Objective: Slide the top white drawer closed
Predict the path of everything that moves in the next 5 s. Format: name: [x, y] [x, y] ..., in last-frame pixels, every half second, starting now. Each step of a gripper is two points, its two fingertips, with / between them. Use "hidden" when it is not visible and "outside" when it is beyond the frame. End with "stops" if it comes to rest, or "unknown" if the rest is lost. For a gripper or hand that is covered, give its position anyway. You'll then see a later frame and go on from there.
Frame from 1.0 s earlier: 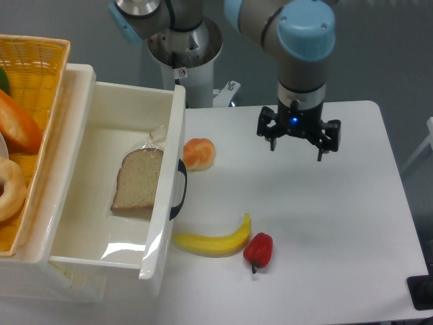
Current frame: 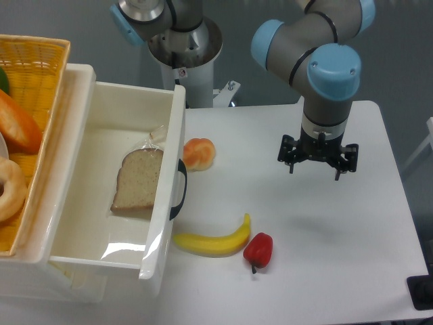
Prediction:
top white drawer with black handle: [119, 186] [119, 186] [119, 186] [119, 186] [119, 186] [115, 186] [103, 184] [87, 181] [71, 179] [58, 178] [52, 177]
bagged slice of bread: [140, 181] [140, 181] [140, 181] [140, 181] [140, 181] [137, 182] [125, 179] [109, 177] [94, 175] [82, 173] hidden
gripper: [335, 176]/[294, 169] [319, 174]/[280, 173] [279, 196]/[242, 196] [251, 207]/[213, 205] [235, 208]/[197, 205] [229, 210]/[191, 205] [219, 209]/[181, 203] [206, 206]/[167, 198] [189, 206]/[150, 196] [177, 205]/[138, 194] [171, 204]/[131, 192]

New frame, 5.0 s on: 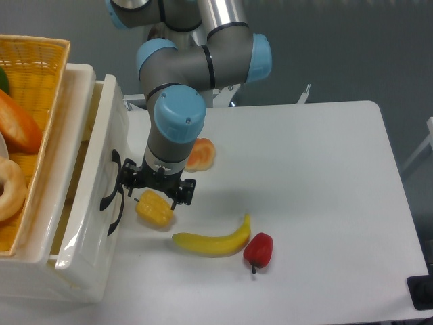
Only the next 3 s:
gripper: [171, 204]/[131, 192] [169, 204]/[130, 192] [164, 203]/[125, 190] [167, 203]/[127, 191] [242, 195]/[201, 191] [333, 167]/[292, 159] [388, 134]/[347, 124]

